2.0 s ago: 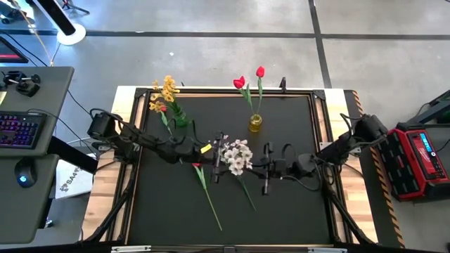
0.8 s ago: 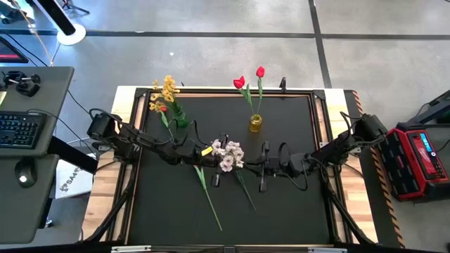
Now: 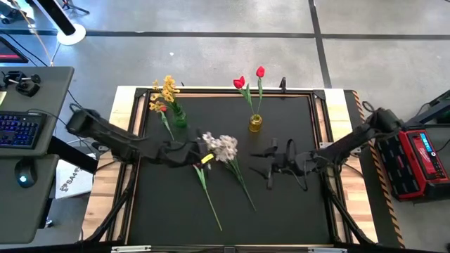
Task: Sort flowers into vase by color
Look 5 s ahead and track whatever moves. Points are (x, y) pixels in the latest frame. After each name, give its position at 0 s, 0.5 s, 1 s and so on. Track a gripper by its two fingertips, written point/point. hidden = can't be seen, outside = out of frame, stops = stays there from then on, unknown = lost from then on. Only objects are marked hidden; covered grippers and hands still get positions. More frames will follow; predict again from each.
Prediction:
white blossom sprig: (220, 149) (175, 103) (170, 88) (170, 91) (168, 93) (165, 96) stops
left gripper: (220, 153)/(220, 150) (183, 112)/(181, 110) (180, 105)/(179, 103) (182, 106)/(180, 104) (179, 108)/(178, 106) (175, 108)/(174, 106) (174, 106)/(172, 104) (174, 106)/(173, 104) (176, 107)/(174, 105) (175, 109)/(174, 107) (176, 111)/(175, 108)

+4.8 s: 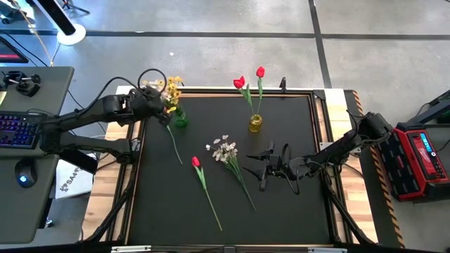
white blossom sprig: (163, 97) (165, 98) (167, 98) stops
left gripper: (176, 111)/(175, 109) (176, 111)/(175, 108) (176, 110)/(175, 106) (176, 110)/(175, 105) (176, 121)/(172, 106) (175, 155)/(175, 139) (176, 184)/(179, 167) (177, 170)/(178, 159) (178, 157)/(177, 151) (177, 149)/(175, 146) (173, 149)/(171, 147)
right gripper: (243, 167)/(245, 155) (242, 168)/(245, 156) (242, 168)/(245, 156) (242, 169)/(245, 157) (242, 170)/(245, 159) (242, 172)/(245, 161) stops

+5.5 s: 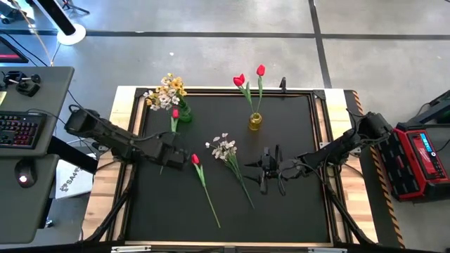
red tulip: (172, 136) (191, 155) (219, 167) (229, 167) (231, 174) (233, 174) (233, 169) (245, 149) (267, 103) (270, 93) (264, 95)
left gripper: (169, 150)/(167, 148) (177, 174)/(176, 171) (200, 180)/(199, 177) (212, 179)/(211, 176) (217, 177)/(217, 174) (221, 175)/(221, 173) (223, 173)/(223, 168) (221, 169)/(218, 156) stops
right gripper: (243, 176)/(244, 165) (248, 193)/(245, 182) (243, 193)/(238, 181) (231, 182)/(231, 169) (228, 179)/(227, 164) (227, 177)/(226, 164) (225, 172)/(225, 167) (241, 152)/(241, 149) (261, 110)/(262, 107) (264, 103)/(265, 100) (259, 105)/(260, 102)

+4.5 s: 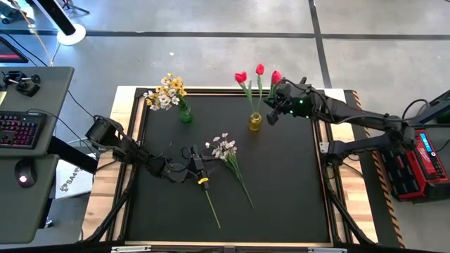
white blossom sprig: (230, 162) (230, 162) (230, 162) (230, 162) (230, 162) (230, 162) (230, 156) (231, 150) (239, 164) (233, 165) (232, 168)
red tulip: (270, 93) (264, 95) (262, 98) (256, 93) stops
left gripper: (221, 169)/(217, 157) (221, 169)/(217, 157) (221, 174)/(219, 163) (222, 178)/(222, 167) (210, 181)/(214, 162) (188, 183)/(198, 167) (193, 186)/(198, 168) (198, 188)/(199, 170) (228, 181)/(226, 166) (240, 183)/(238, 164) (240, 183)/(239, 169)
right gripper: (264, 103)/(265, 100) (259, 105)/(260, 102) (257, 108)/(258, 105) (255, 112)/(257, 101) (259, 148)/(261, 134) (231, 188)/(229, 176) (238, 176)/(237, 169) (244, 165)/(245, 162) (244, 174)/(244, 171) (239, 175)/(239, 172) (238, 177)/(238, 174)

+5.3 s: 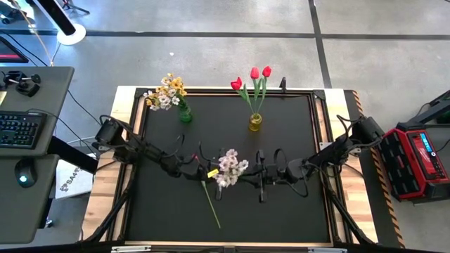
white blossom sprig: (231, 169) (229, 172) (227, 170) (223, 176) (224, 178) (195, 130) (184, 104) (177, 84) (180, 90) (183, 89) (186, 89)
left gripper: (240, 182)/(239, 171) (240, 180)/(239, 177) (239, 180)/(238, 177) (237, 177)/(236, 175) (236, 178)/(235, 175) (203, 136)/(201, 134) (192, 117)/(191, 115) (187, 104)/(186, 101) (188, 107)/(187, 104) (189, 103)/(188, 101) (187, 100)/(185, 98)
right gripper: (238, 179)/(238, 176) (237, 180)/(237, 177) (236, 182)/(236, 176) (236, 181)/(236, 170) (249, 182)/(251, 166) (257, 184)/(258, 169) (256, 183)/(257, 169) (254, 183)/(256, 169) stops

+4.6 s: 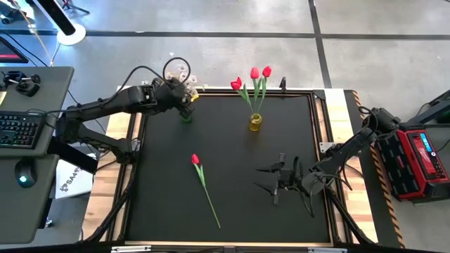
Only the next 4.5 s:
white blossom sprig: (184, 89) (186, 89) (190, 89) (190, 88) (184, 85) (186, 86) (190, 89) (195, 93) (195, 93) (194, 89)
left gripper: (189, 102)/(188, 100) (186, 100)/(185, 98) (188, 101)/(187, 99) (189, 101)/(188, 99) (186, 99)/(185, 96) (187, 100)/(184, 97) (184, 111)/(182, 106) (180, 124)/(179, 117) (193, 129)/(186, 118) (199, 118)/(189, 108)

